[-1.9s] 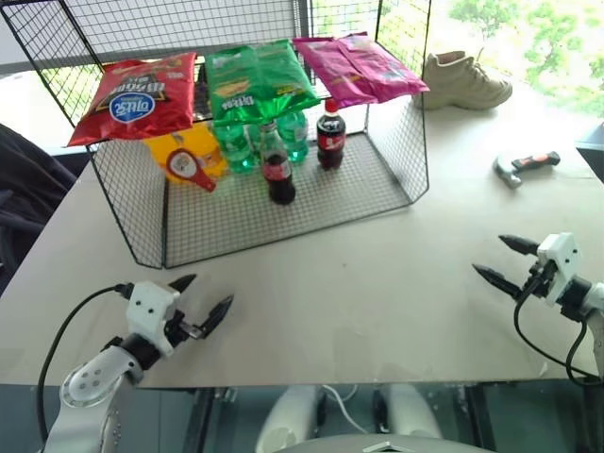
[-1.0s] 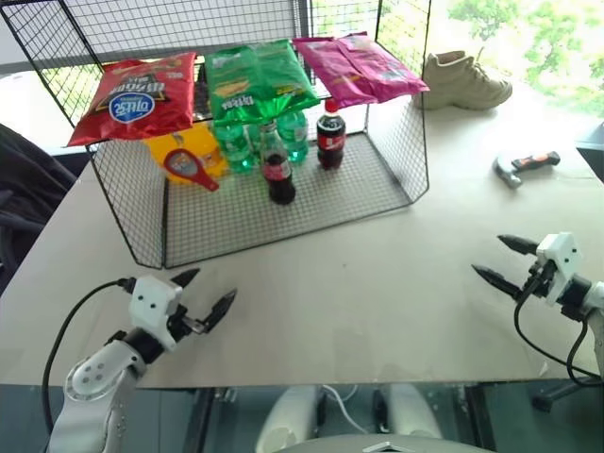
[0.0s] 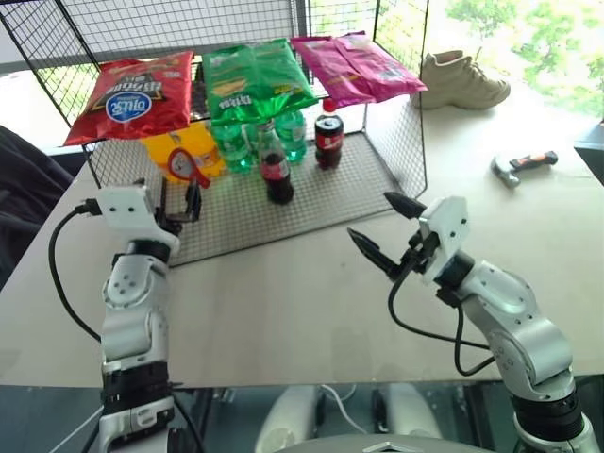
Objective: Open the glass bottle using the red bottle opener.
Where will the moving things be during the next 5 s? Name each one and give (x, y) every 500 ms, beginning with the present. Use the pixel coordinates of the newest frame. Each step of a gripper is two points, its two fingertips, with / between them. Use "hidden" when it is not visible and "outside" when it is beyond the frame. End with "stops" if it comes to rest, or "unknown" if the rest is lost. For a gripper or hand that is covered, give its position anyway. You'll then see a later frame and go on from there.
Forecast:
red bottle opener: (187, 167) (186, 168) (185, 167) (209, 178) (261, 204) (314, 231) (328, 239) (340, 249) (388, 230) (403, 208) (405, 202)
left gripper: (142, 179)/(194, 181) (171, 159)/(207, 159) (177, 159)/(195, 159) (206, 170)/(216, 171) (263, 197)/(271, 199) (321, 223)/(327, 227) (336, 232)/(342, 236) (321, 225)/(331, 235) (256, 191)/(282, 202) (250, 151)/(284, 162) (268, 150)/(296, 158)
right gripper: (384, 193)/(347, 228) (378, 194)/(342, 230) (375, 196)/(339, 232) (364, 207)/(333, 239) (342, 232)/(324, 252) (320, 256)/(314, 266) (319, 265)/(316, 273) (330, 274)/(326, 280) (372, 250)/(368, 254) (384, 225)/(381, 229) (386, 219)/(382, 222)

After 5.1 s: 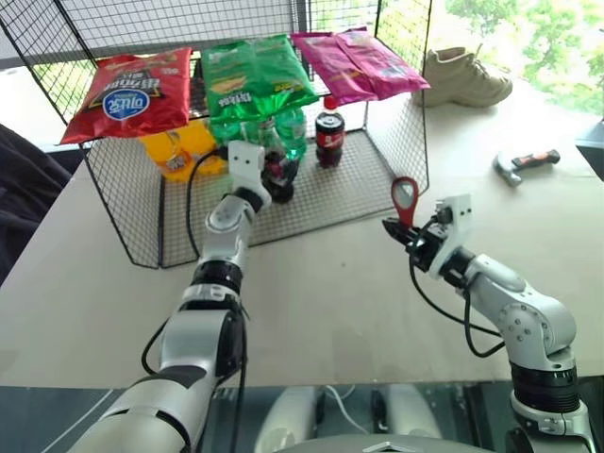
red bottle opener: (405, 202) (423, 194) (453, 174) (453, 174) (453, 176) (450, 176) (445, 178) (365, 173) (355, 182) (353, 187) (340, 196)
glass cola bottle: (274, 165) (286, 179) (320, 227) (325, 230) stops
red metal bottle cap: (264, 122) (274, 139) (310, 182) (321, 192) stops
left gripper: (272, 152)/(298, 160) (288, 172)/(311, 182) (326, 213)/(353, 234) (323, 203)/(361, 235) (327, 193)/(363, 227) (337, 186)/(364, 222) (340, 192)/(361, 220) (339, 193)/(360, 221) (340, 193)/(362, 217) (342, 193)/(362, 216) (336, 195)/(358, 217)
right gripper: (386, 219)/(382, 222) (404, 210)/(400, 213) (430, 188)/(427, 191) (429, 188)/(426, 191) (429, 190)/(426, 193) (428, 191)/(424, 193) (425, 193)/(421, 195) (361, 181)/(356, 185) (357, 183)/(350, 190) (357, 180)/(351, 187) (344, 179)/(341, 186)

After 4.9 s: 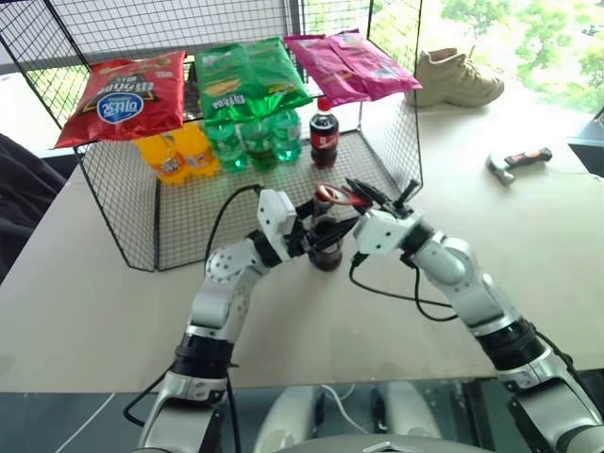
red bottle opener: (342, 196) (332, 197) (337, 193) (339, 189) (340, 187) (344, 185) (381, 155) (390, 153) (392, 161) (394, 168) (396, 179)
red metal bottle cap: (324, 194) (319, 194) (322, 192) (324, 189) (326, 187) (330, 185) (336, 189) hidden hidden hidden hidden
left gripper: (337, 194)/(360, 217) (330, 195)/(354, 218) (334, 193)/(357, 215) (335, 191)/(359, 213) (337, 189)/(361, 212) (340, 187)/(364, 210) (341, 187)/(364, 212) (343, 189)/(365, 214) (339, 190)/(366, 220) (335, 192)/(367, 225) (325, 201)/(357, 234)
right gripper: (346, 179)/(343, 187) (337, 176)/(333, 184) (342, 170)/(338, 179) (342, 165)/(339, 174) (343, 161)/(340, 170) (347, 157)/(344, 166) (388, 124)/(385, 133) (395, 130)/(391, 137) (393, 149)/(389, 155) (392, 168)/(386, 173) (395, 180)/(389, 185)

